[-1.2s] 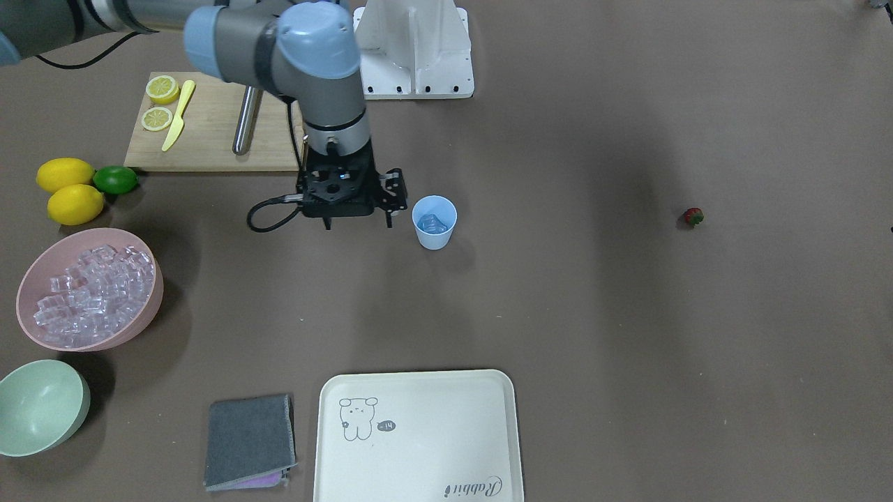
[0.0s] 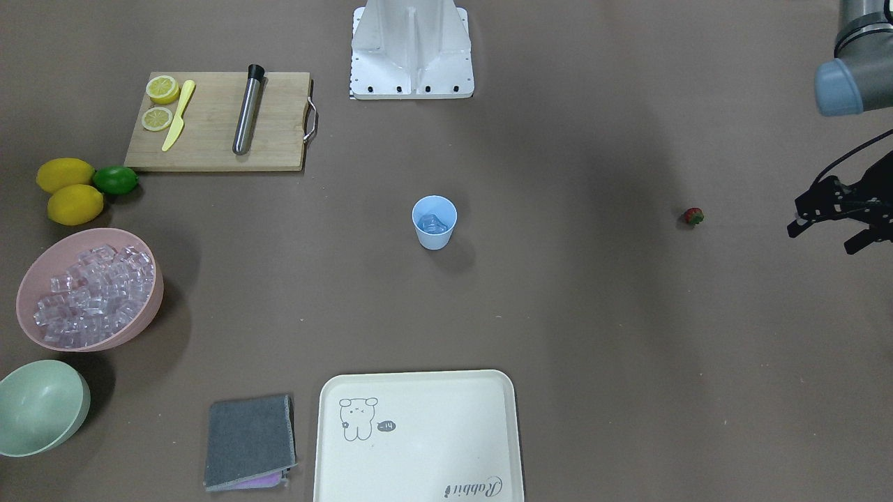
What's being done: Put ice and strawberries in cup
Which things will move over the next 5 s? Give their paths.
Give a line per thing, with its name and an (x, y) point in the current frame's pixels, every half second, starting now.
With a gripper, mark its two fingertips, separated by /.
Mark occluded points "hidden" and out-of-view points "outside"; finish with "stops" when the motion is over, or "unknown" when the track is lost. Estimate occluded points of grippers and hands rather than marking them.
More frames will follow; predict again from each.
red strawberry: (692, 218) (692, 218) (692, 218) (693, 216) (694, 212) (691, 210) (632, 216) (576, 221) (528, 214) (480, 207) (439, 202)
right gripper: (791, 236)/(848, 252) (735, 226)/(788, 239) (682, 218)/(730, 226) (672, 217)/(712, 223) (677, 215)/(706, 220) (677, 214)/(696, 218) (619, 221)/(640, 225) (563, 226)/(585, 230) (515, 218)/(538, 222) (468, 210)/(491, 214) (426, 205)/(450, 209)

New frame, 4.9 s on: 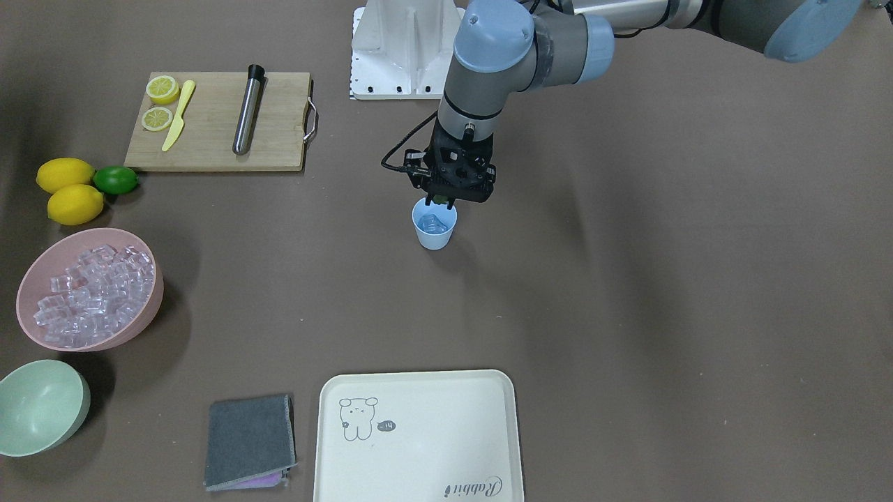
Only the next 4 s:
red strawberry: (440, 201) (435, 208) (432, 215) (432, 223) stops
right gripper: (427, 204)/(451, 208) (423, 210)/(447, 215) (440, 219)/(471, 224) (495, 230)/(544, 237) (598, 233)/(647, 243) (761, 227)/(788, 241) (882, 223)/(892, 240) outside outside

